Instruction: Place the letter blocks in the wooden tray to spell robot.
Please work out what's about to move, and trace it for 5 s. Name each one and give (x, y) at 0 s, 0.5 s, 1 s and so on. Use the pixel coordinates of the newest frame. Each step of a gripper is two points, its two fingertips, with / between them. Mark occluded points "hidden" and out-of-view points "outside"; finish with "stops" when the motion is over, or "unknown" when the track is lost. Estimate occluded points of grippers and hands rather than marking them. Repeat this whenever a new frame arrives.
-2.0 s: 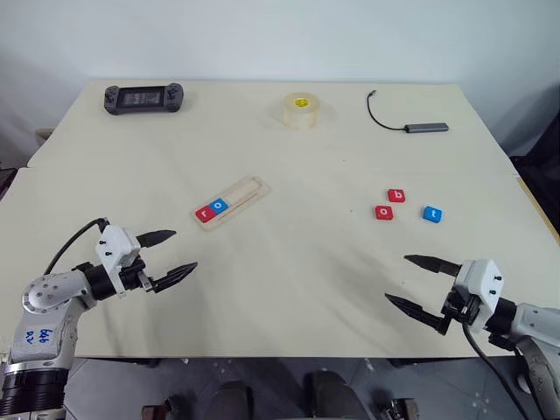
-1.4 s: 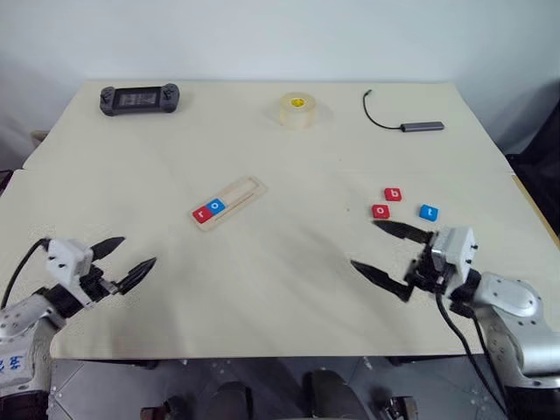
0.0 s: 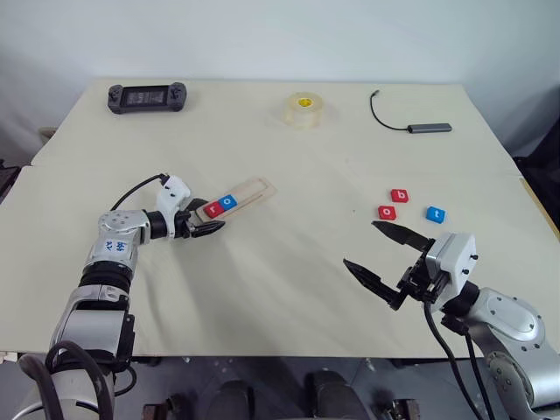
wooden tray: (237, 203) (259, 214) (320, 260) (326, 259) (321, 259) (321, 258) (319, 257) (318, 257) (315, 256) (310, 255) (308, 255)
red letter r block: (213, 209) (232, 220) (289, 255) (296, 254) (291, 253) (292, 253) (290, 252) (289, 252) (286, 252) (281, 252) (279, 251)
blue letter o block: (227, 202) (248, 215) (308, 256) (315, 255) (309, 255) (310, 255) (308, 254) (307, 254) (302, 253) (298, 252) (296, 251)
red letter b block: (399, 195) (406, 198) (409, 199) (408, 199) (406, 198) (407, 198) (404, 196) (403, 194) (398, 192) (392, 190) (391, 193)
blue letter t block: (435, 214) (442, 218) (446, 220) (444, 219) (442, 218) (443, 218) (441, 216) (440, 214) (435, 212) hidden hidden
left gripper: (210, 202)/(226, 222) (229, 210)/(242, 236) (291, 242)/(293, 275) (297, 241)/(299, 273) (277, 237)/(279, 272) (239, 223)/(246, 262) (251, 211)/(260, 252) (250, 208)/(262, 249) (247, 209)/(260, 249) (253, 210)/(265, 250) (255, 211)/(267, 252)
right gripper: (371, 222)/(343, 258) (377, 224)/(349, 261) (429, 265)/(394, 297) (453, 289)/(416, 321) (472, 296)/(431, 324) (512, 298)/(465, 314) (495, 207)/(454, 208) (447, 206)/(407, 214) (438, 195)/(405, 200) (404, 188)/(378, 189) (400, 193)/(383, 196)

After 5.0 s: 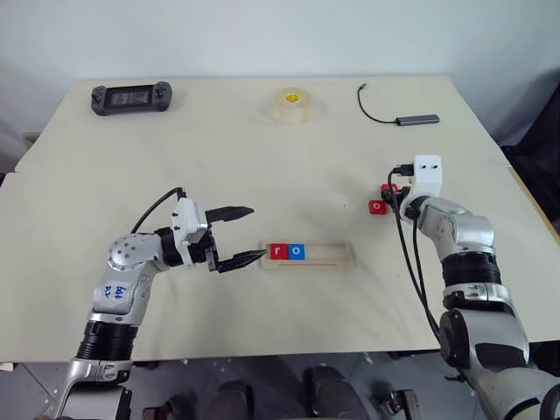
red letter b block: (389, 190) (409, 231) (402, 257) (397, 271) (396, 271) (380, 258) (351, 255) (323, 251) (326, 251) (324, 250) (321, 251)
left gripper: (255, 210)/(267, 251) (267, 219)/(274, 260) (269, 223)/(273, 264) (271, 232)/(272, 276) (270, 234)/(272, 279) (269, 233)/(271, 276) (263, 235)/(268, 279) (258, 238)/(264, 281) stops
right gripper: (399, 190)/(382, 193) (419, 233)/(400, 234) (419, 250)/(394, 264) (417, 262)/(404, 296) (401, 263)/(397, 286) (385, 250)/(382, 270) (355, 246)/(356, 264) (326, 241)/(330, 259) (325, 234)/(332, 266) (352, 251)/(353, 257) (335, 249)/(336, 254)

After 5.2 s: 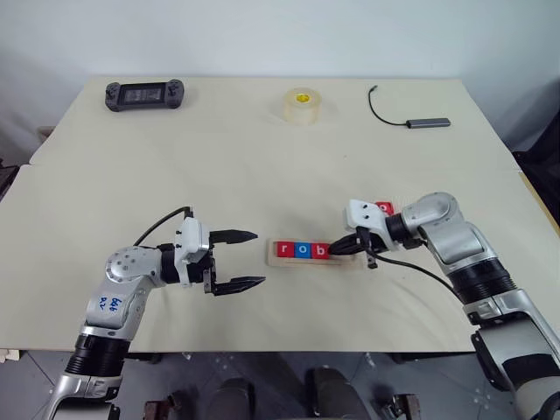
red letter o block: (384, 208) hidden hidden (384, 208) (388, 209) (389, 209) (387, 208) (385, 208) (384, 208) (395, 219) (401, 254)
left gripper: (258, 235)/(266, 278) (259, 235)/(267, 278) (263, 231)/(269, 273) (267, 224)/(272, 264) (270, 220)/(276, 261) (269, 223)/(277, 264) (268, 223)/(277, 264) (267, 221)/(276, 262) (265, 221)/(275, 262) (269, 220)/(278, 262) (276, 219)/(282, 261)
right gripper: (328, 248)/(329, 253) (343, 238)/(343, 245) (420, 258)/(400, 267) (506, 275)/(460, 287) (483, 208)/(443, 221) (462, 206)/(425, 215) (436, 202)/(401, 210) (403, 201)/(371, 207) (395, 204)/(371, 208) (404, 217)/(384, 219) (413, 253)/(388, 252)

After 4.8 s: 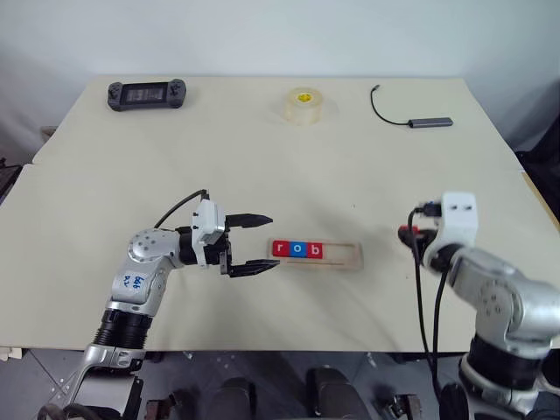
wooden tray: (315, 253) (316, 253) (319, 252) (320, 252) (322, 252) (323, 252) (322, 252) (324, 252) (325, 252) (330, 254) (322, 251)
red letter r block: (281, 248) (282, 247) (284, 247) (285, 247) (287, 247) (289, 247) (288, 247) (289, 247) (290, 247) (295, 247) (287, 246)
blue letter o block: (298, 249) (299, 248) (301, 248) (302, 248) (305, 248) (306, 248) (305, 248) (306, 248) (308, 248) (312, 249) (304, 247)
red letter b block: (315, 250) (316, 249) (318, 249) (319, 249) (321, 249) (323, 249) (323, 249) (324, 249) (325, 249) (330, 251) (322, 248)
red letter o block: (409, 232) (399, 264) (401, 264) (401, 262) (360, 246) (344, 248) (341, 250) (342, 250) (342, 251) (346, 253) (338, 250)
blue letter t block: hidden (437, 209) (439, 208) (441, 208) hidden hidden hidden (447, 210) (449, 211) hidden (443, 209)
right gripper: (418, 232)/(398, 232) (409, 260)/(386, 265) (404, 255)/(394, 279) (403, 253)/(398, 274) (361, 237)/(358, 256) (344, 238)/(343, 257) (340, 238)/(340, 265) (365, 237)/(363, 254) (352, 248)/(352, 253) (384, 234)/(381, 241) (498, 239)/(454, 249)

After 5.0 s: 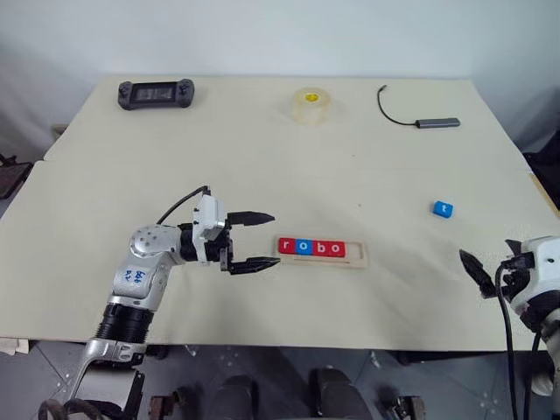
blue letter t block: (443, 209) (437, 206) (438, 208) (438, 210) (431, 226) (405, 255) (404, 256) (409, 258) (392, 259) (358, 251) (357, 249)
right gripper: (506, 240)/(459, 249) (481, 215)/(442, 219) (453, 210)/(427, 213) (449, 212)/(428, 213) (442, 225)/(417, 225) (419, 255)/(385, 254) (416, 248)/(403, 276) (405, 247)/(400, 275) (393, 250)/(390, 268) (357, 241)/(357, 260) (357, 239)/(358, 259)

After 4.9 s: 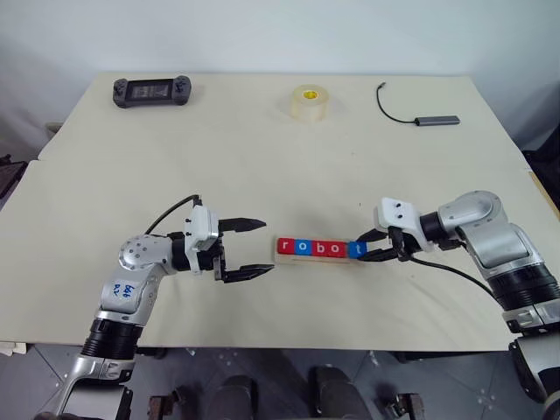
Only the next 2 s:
left gripper: (267, 224)/(275, 266) (266, 223)/(275, 265) (266, 222)/(275, 264) (245, 224)/(254, 264) (241, 219)/(251, 258)
right gripper: (356, 241)/(357, 259) (360, 235)/(360, 260) (364, 229)/(363, 261) (398, 235)/(387, 276) (396, 230)/(385, 271)

